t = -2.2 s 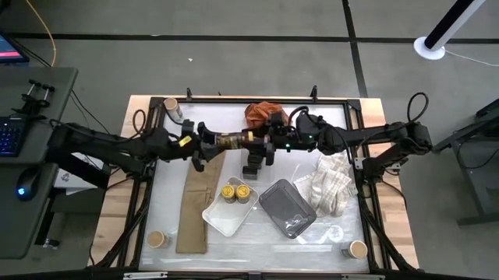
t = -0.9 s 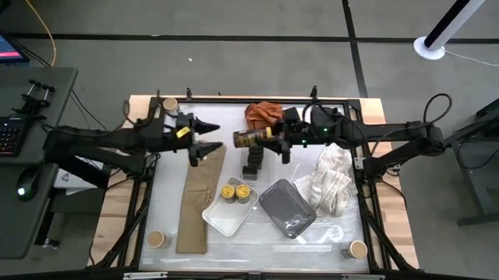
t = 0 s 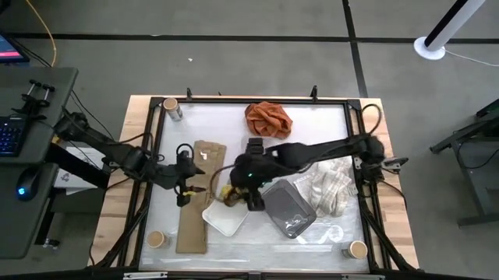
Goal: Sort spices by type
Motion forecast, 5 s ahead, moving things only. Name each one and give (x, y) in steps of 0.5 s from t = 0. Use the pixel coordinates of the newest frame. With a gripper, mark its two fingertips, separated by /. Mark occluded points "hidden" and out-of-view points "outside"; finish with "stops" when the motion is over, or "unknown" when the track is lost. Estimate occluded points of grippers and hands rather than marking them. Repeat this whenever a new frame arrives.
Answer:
yellow-lidded spice jar: (234, 197) (235, 213) hidden hidden hidden (241, 207) stops
robot's left gripper: (205, 174)/(206, 189) (207, 163)/(208, 178) (207, 161)/(209, 176) (207, 161)/(209, 176) (206, 159)/(209, 174) (206, 159)/(210, 173) (207, 154)/(213, 168) (218, 142)/(223, 155) (218, 125)/(225, 137) (218, 121)/(225, 131) (218, 121)/(225, 132)
robot's right gripper: (238, 199)/(236, 187) (235, 217)/(235, 204) (240, 213)/(241, 200) (235, 211)/(235, 198) (233, 215)/(232, 198) (237, 212)/(232, 192) (243, 181)/(242, 161) (270, 154)/(274, 137) (294, 166)/(303, 159) (313, 214)/(319, 206) (351, 243)/(367, 234)

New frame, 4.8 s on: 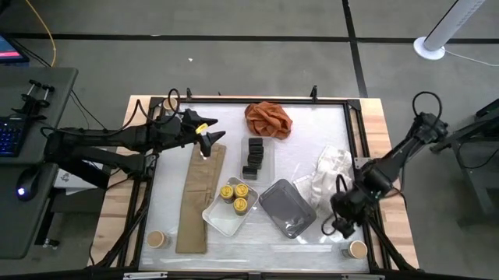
tan-lidded spice jar: (355, 250) (355, 250) hidden hidden hidden hidden hidden hidden hidden hidden (311, 216)
robot's right gripper: (345, 238)/(357, 227) (351, 248)/(369, 240) (352, 256)/(370, 246) (348, 257)/(365, 247) (337, 249)/(355, 242) (336, 236)/(356, 234) (334, 238)/(353, 234) (335, 243)/(348, 230) (347, 241)/(343, 220) (343, 242)/(337, 222) (335, 241)/(333, 225)

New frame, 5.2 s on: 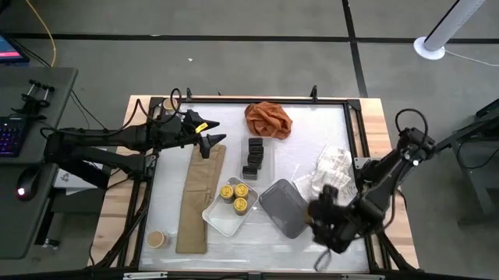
tan-lidded spice jar: (311, 216) (281, 190) (281, 195) stops
robot's left gripper: (220, 124)/(226, 134) (220, 125)/(226, 135) (220, 124)/(226, 135) (219, 124)/(225, 134) (187, 105)/(199, 111) (164, 99)/(178, 99) (164, 96)/(176, 95) (169, 100)/(170, 100) (170, 103)/(170, 103) (190, 115)/(190, 115) (198, 134)/(198, 134)
robot's right gripper: (307, 223)/(310, 207) (271, 192)/(279, 183) (270, 196)/(280, 184) (270, 202)/(278, 186) (278, 172)/(291, 158) (275, 168)/(288, 155) (275, 169)/(287, 156) stops

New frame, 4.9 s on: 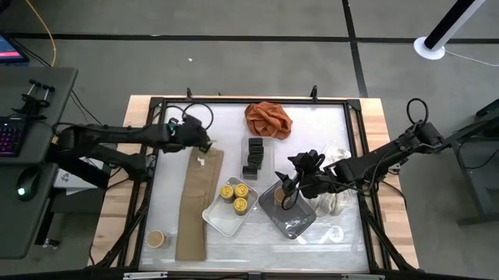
tan-lidded spice jar: hidden (195, 143) (196, 145) (196, 143) hidden hidden hidden (272, 205) (277, 212) stops
robot's left gripper: (198, 131)/(198, 131) (197, 127)/(199, 129) (189, 135)/(198, 148) (190, 134)/(199, 148) (192, 136)/(201, 150) (196, 124)/(201, 134) (242, 137)/(244, 150) (270, 199)/(267, 214) (274, 199)/(270, 212) (270, 198)/(266, 211) (270, 199)/(265, 212)
robot's right gripper: (275, 172)/(287, 159) (275, 172)/(287, 158) (275, 172)/(287, 159) (275, 173)/(287, 160) (275, 174)/(287, 160) (282, 169)/(294, 155) (295, 164)/(307, 151) (302, 173)/(314, 160) (295, 179)/(307, 170) (282, 215)/(289, 207) (280, 215)/(281, 215)

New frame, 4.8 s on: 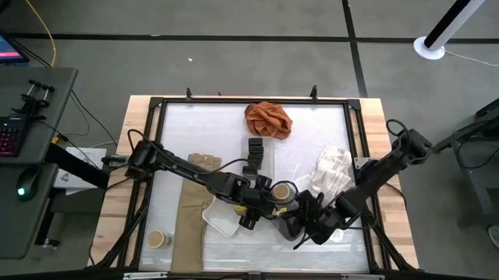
tan-lidded spice jar: (159, 240) (159, 240) (159, 240) (159, 240) (159, 240) hidden hidden hidden hidden (253, 204) (288, 220)
robot's left gripper: (270, 200)/(265, 212) (272, 197)/(266, 212) (272, 196)/(267, 212) (269, 186)/(262, 202) (211, 199)/(210, 218) (156, 229)/(149, 248) (160, 230)/(153, 248) (158, 224)/(153, 241) (173, 209)/(172, 224) (263, 189)/(260, 205) (289, 207)/(284, 220)
robot's right gripper: (281, 216)/(284, 214) (279, 212)/(279, 212) (277, 211)/(277, 211) (278, 216)/(278, 216) (281, 210)/(281, 210) (282, 208)/(282, 208) (282, 207)/(282, 207) (283, 208)/(283, 208) (288, 210)/(288, 210) (293, 206)/(293, 206) (298, 218)/(298, 218)

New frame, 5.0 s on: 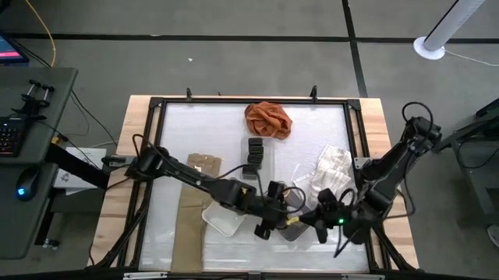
tan-lidded spice jar: (288, 220) hidden hidden hidden (277, 209) stops
robot's left gripper: (289, 207)/(284, 220) (283, 199)/(280, 212) (283, 199)/(278, 215) (281, 193)/(276, 211) (247, 154)/(251, 173) (210, 136)/(213, 142) (203, 151)/(203, 151) stops
robot's right gripper: (298, 218)/(298, 218) (292, 220)/(292, 220) (288, 208)/(288, 208) (290, 210)/(290, 210) (301, 197)/(301, 197) (301, 187)/(301, 187) (300, 185)/(300, 185) (311, 168)/(311, 168) (314, 154)/(314, 154) (315, 157)/(315, 157) (310, 164)/(310, 164)

